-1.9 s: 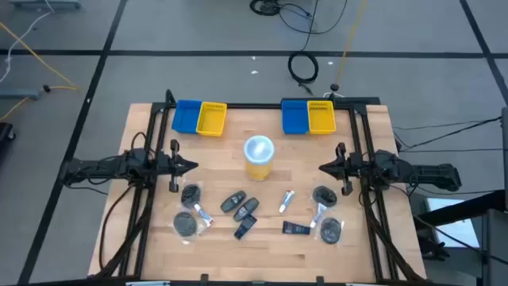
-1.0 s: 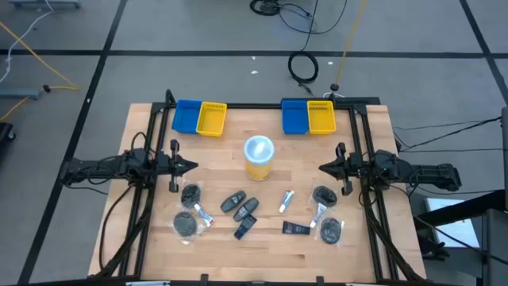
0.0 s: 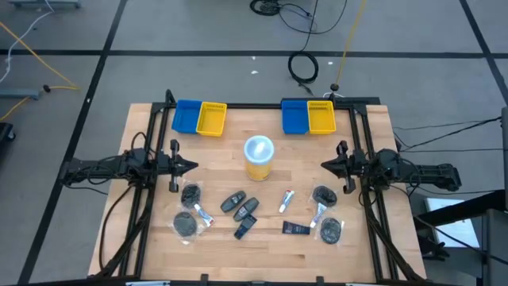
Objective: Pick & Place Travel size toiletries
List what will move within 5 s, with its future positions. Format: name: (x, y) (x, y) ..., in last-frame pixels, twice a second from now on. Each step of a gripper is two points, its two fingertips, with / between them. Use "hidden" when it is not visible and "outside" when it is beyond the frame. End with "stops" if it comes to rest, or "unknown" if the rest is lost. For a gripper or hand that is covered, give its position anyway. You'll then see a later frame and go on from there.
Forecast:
bagged steel scrubber: (325, 196) (325, 196) (325, 196) (325, 196) (314, 168) (304, 140) (295, 117) stops
small toothpaste tube: (318, 214) (318, 214) (318, 214) (318, 214) (314, 214) (310, 214) stops
robot's left gripper: (199, 165)/(199, 165) (199, 165)/(199, 165) (199, 164)/(199, 165) (199, 164)/(199, 164) (199, 164)/(199, 164) (199, 164)/(199, 164) (199, 164)/(199, 164) (199, 164)/(199, 164) (199, 164)/(199, 164) (198, 162)/(198, 162) (210, 167)/(210, 168)
robot's right gripper: (321, 165)/(321, 165) (313, 166)/(313, 166) (316, 182)/(319, 174) (318, 192)/(320, 182) (313, 185)/(313, 185) (300, 141)/(300, 141) (300, 106)/(301, 106) (299, 106)/(300, 105) (299, 104)/(306, 99) (281, 141)/(284, 134) (282, 177)/(285, 171)

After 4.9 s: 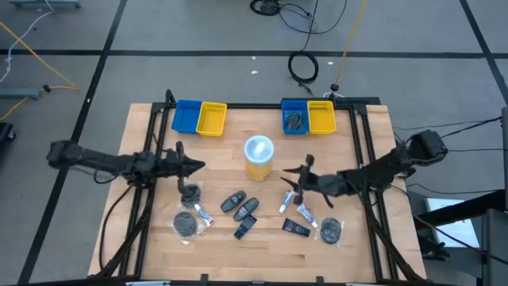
gray roll-on bottle: (233, 201) (233, 201) (233, 201) (231, 201) (224, 181) (217, 155) hidden hidden hidden (215, 122) (215, 122)
robot's left gripper: (207, 164)/(207, 165) (228, 195)/(228, 195) (233, 201)/(236, 214) (223, 195)/(228, 206) (216, 187)/(220, 197) (208, 133)/(216, 140) (205, 113)/(214, 117) (209, 120)/(217, 123) (209, 118)/(221, 123) (222, 128)/(229, 139) (227, 182)/(225, 196)
robot's right gripper: (281, 176)/(283, 170) (283, 176)/(286, 172) (281, 179)/(284, 175) (281, 179)/(284, 175) (281, 179)/(284, 175) (281, 179)/(284, 175) (281, 179)/(284, 175) (281, 179)/(284, 175) (281, 179)/(284, 175) (284, 180)/(287, 176) (306, 175)/(307, 171)

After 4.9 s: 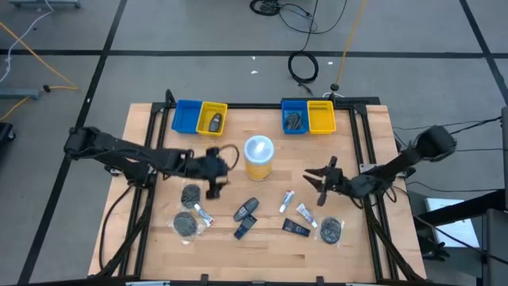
small toothpaste tube: (204, 214) (204, 214) (204, 214) (209, 208) (221, 193) (204, 130) (191, 110) hidden hidden hidden hidden
robot's left gripper: (231, 170)/(231, 183) (206, 208)/(202, 219) (206, 211)/(203, 219) (207, 211)/(206, 215) (223, 192)/(223, 192) (199, 124)/(199, 124) (189, 113)/(190, 113) (195, 115)/(198, 116) (200, 109)/(208, 113) (230, 157)/(231, 165) (237, 174)/(239, 181)
robot's right gripper: (304, 175)/(305, 171) (303, 174)/(304, 169) (290, 183)/(291, 178) (283, 184)/(284, 180) (283, 184)/(284, 179) (283, 184)/(284, 179) (283, 184)/(284, 179) (283, 184)/(284, 179) (283, 184)/(284, 179) (294, 199)/(295, 190) (300, 240)/(296, 224)

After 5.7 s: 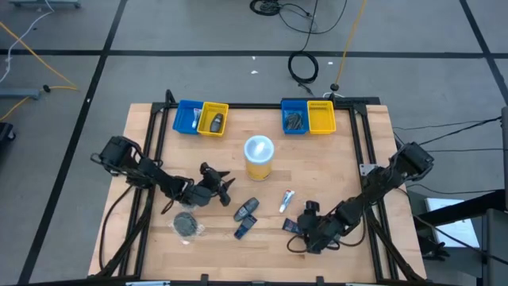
black cosmetic tube: (296, 227) (290, 207) (313, 127) hidden hidden hidden (320, 121) stops
bagged steel scrubber: (331, 230) (331, 230) (331, 230) (331, 230) (331, 230) (331, 230) (331, 230) (331, 230) (331, 231) (330, 229) (318, 213)
robot's right gripper: (297, 236)/(298, 223) (289, 208)/(291, 204) (312, 129)/(316, 127) (315, 114)/(319, 113) (314, 115)/(322, 113) (302, 117)/(309, 112) (288, 172)/(290, 164) (307, 209)/(307, 202) (327, 222)/(327, 214) (328, 225)/(326, 219) (328, 219)/(328, 219)

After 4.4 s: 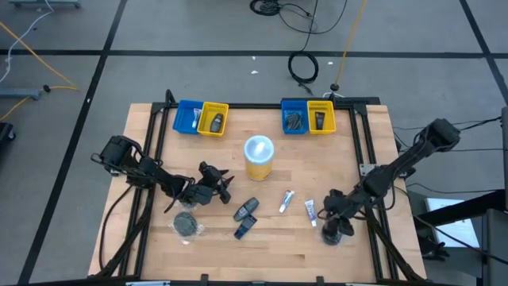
bagged steel scrubber: (332, 232) (321, 216) (309, 201) (301, 165) (295, 123) (296, 117) stops
robot's left gripper: (230, 171)/(235, 177) (230, 170)/(235, 176) (230, 170)/(235, 175) (225, 164)/(230, 171) (194, 129)/(202, 134) (210, 134)/(216, 140) (212, 138)/(218, 143) stops
robot's right gripper: (329, 227)/(327, 219) (327, 220)/(327, 220) (318, 204)/(318, 204) (307, 145)/(307, 145) (305, 117)/(305, 117) (303, 111)/(303, 111) (300, 112)/(303, 112) (302, 111)/(309, 110) (289, 119)/(291, 117) (289, 113)/(289, 113) (294, 106)/(294, 106)

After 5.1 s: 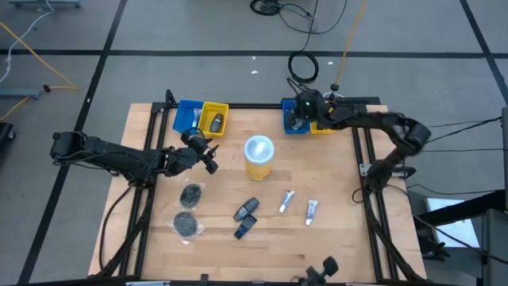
gray roll-on bottle: (246, 209) (246, 209) (246, 209) (246, 209) (246, 209) (245, 208) (238, 201) hidden hidden hidden hidden
robot's left gripper: (214, 139)/(219, 145) (219, 144)/(224, 150) (228, 179)/(230, 187) (245, 211)/(246, 221) (241, 197)/(245, 213) (245, 202)/(252, 216) (247, 197)/(253, 205) (215, 170)/(223, 176) (207, 121)/(216, 126) (207, 114)/(216, 117) (207, 113)/(216, 116)
robot's right gripper: (293, 105)/(293, 105) (302, 146)/(302, 146) (302, 166)/(302, 166) (294, 179)/(294, 178) (296, 199)/(295, 188) (296, 199)/(294, 185) (294, 194)/(294, 180) (292, 185)/(292, 172) (290, 173)/(293, 160) (291, 160)/(295, 148) (291, 159)/(295, 147)

